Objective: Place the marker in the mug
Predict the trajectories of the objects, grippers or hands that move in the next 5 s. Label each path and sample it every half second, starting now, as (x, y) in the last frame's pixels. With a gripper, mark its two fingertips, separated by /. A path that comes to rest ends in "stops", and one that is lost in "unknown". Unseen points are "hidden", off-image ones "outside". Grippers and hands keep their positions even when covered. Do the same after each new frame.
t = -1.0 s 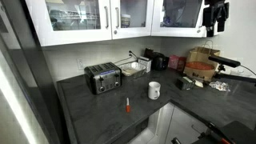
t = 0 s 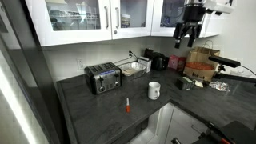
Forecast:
grey marker with orange cap: (128, 105) (128, 105) (128, 105) (128, 105) (128, 105) (128, 105) (128, 105) (128, 105) (128, 105) (128, 100) (131, 96)
gripper: (189, 46)/(178, 48) (161, 69)/(148, 70) (144, 81)/(132, 82) (136, 90)/(124, 91) (134, 97)/(123, 98) (133, 97)/(122, 98) (132, 98)/(122, 98) (131, 101)/(123, 101) (129, 101)/(126, 101) (130, 97)/(127, 97) (130, 89)/(128, 89)

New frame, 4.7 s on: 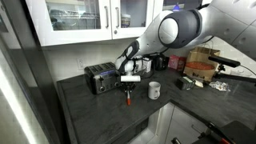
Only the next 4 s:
grey marker with orange cap: (128, 98) (132, 94) (136, 91) (140, 86) (144, 82) (148, 78) (152, 78) (153, 83) (154, 88)
gripper: (129, 94)/(127, 94) (132, 87)/(130, 87) (138, 85)/(136, 85) (142, 80)/(140, 80) (146, 75)/(144, 75) (150, 70)/(148, 70) (156, 69)/(154, 68) (158, 75)/(156, 75) (158, 79)/(153, 78)

